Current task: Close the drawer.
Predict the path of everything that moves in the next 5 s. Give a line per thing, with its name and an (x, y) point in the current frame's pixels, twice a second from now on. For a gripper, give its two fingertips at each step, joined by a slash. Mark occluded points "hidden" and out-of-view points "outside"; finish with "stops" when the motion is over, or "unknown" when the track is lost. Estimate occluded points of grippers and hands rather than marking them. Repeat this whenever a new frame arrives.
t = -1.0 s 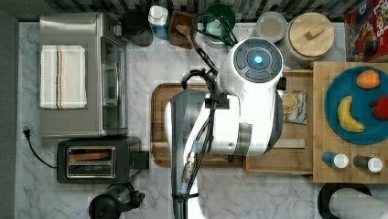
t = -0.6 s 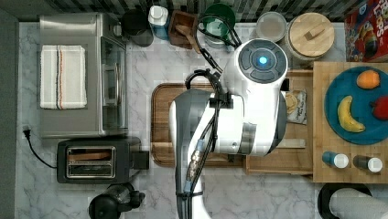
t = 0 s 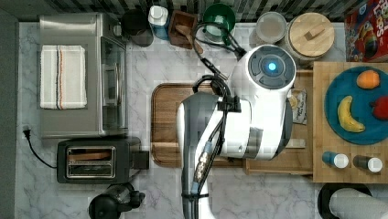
wooden drawer: (281, 121) (281, 121) (281, 121) (281, 121) (281, 121) (286, 121) (291, 121) (311, 121) (335, 121) stops
potato chip bag: (280, 105) (280, 105) (280, 105) (280, 105) (280, 105) (285, 105) (290, 105) (304, 105) hidden hidden hidden
cream rectangular bar: (288, 143) (288, 143) (288, 143) (288, 143) (288, 143) (293, 143) (298, 143) (312, 144) hidden hidden hidden
gripper: (238, 107)/(223, 97) (229, 115)/(207, 106) (207, 119)/(201, 117) (207, 121)/(202, 120) (217, 122)/(212, 122) (230, 121)/(225, 121) (240, 120)/(236, 121) (259, 120)/(255, 122) (292, 120)/(287, 121) stops

